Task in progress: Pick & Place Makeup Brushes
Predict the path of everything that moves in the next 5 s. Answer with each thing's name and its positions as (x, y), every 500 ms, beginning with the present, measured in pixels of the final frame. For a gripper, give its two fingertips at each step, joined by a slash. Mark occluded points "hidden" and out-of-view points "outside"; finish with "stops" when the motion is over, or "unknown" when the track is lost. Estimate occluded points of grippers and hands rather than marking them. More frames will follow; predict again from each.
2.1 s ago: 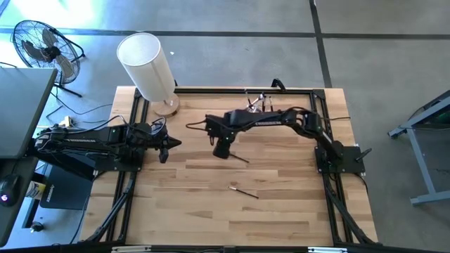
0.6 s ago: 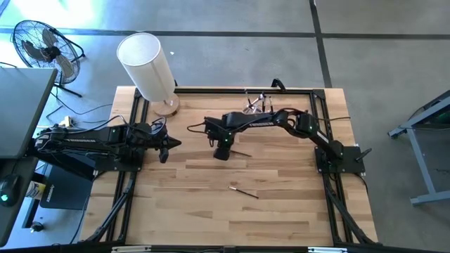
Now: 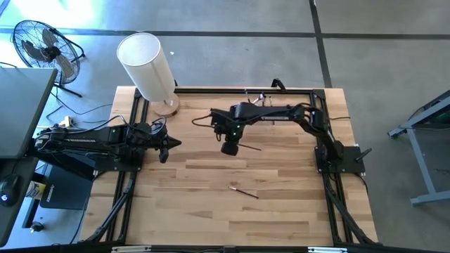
thin dark makeup brush: (247, 146) (264, 131) (272, 111) stops
robot's left gripper: (181, 143)/(181, 143) (182, 140)/(182, 140) (182, 133)/(182, 133) (182, 133)/(182, 133) (182, 132)/(182, 133) (181, 128)/(184, 132) (185, 139)/(186, 140) (186, 149)/(186, 149) (178, 155)/(178, 155) (176, 154)/(176, 154) (178, 148)/(178, 148)
robot's right gripper: (230, 143)/(230, 143) (255, 127)/(255, 127) (266, 87)/(266, 87) (271, 92)/(272, 92) (271, 96)/(273, 95) (262, 99)/(262, 99) (251, 132)/(251, 132) (243, 166)/(243, 166) (230, 173)/(230, 173) (230, 176)/(230, 176) (229, 186)/(229, 186)

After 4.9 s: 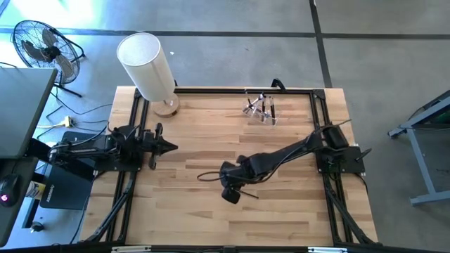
silver-tipped dark makeup brush: (243, 193) (243, 193) (243, 192) (244, 189) (249, 174) (255, 145) (261, 116) (261, 106) (258, 107) stops
robot's right gripper: (230, 184)/(230, 184) (228, 188)/(229, 185) (228, 191)/(229, 186) (233, 188)/(233, 188) (239, 169)/(239, 169) (261, 133)/(261, 133) (268, 90)/(268, 90) (257, 87)/(257, 87) (255, 93)/(256, 93) (260, 92)/(262, 90) (258, 130)/(258, 130)

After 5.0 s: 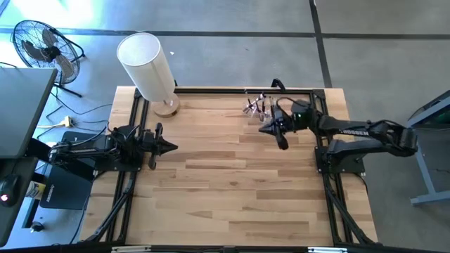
robot's right gripper: (258, 130)/(258, 130) (271, 138)/(271, 138) (277, 138)/(277, 138) (277, 138)/(277, 138) (280, 142)/(280, 142) (283, 144)/(283, 144) (285, 146)/(285, 146) (285, 152)/(285, 152) stops

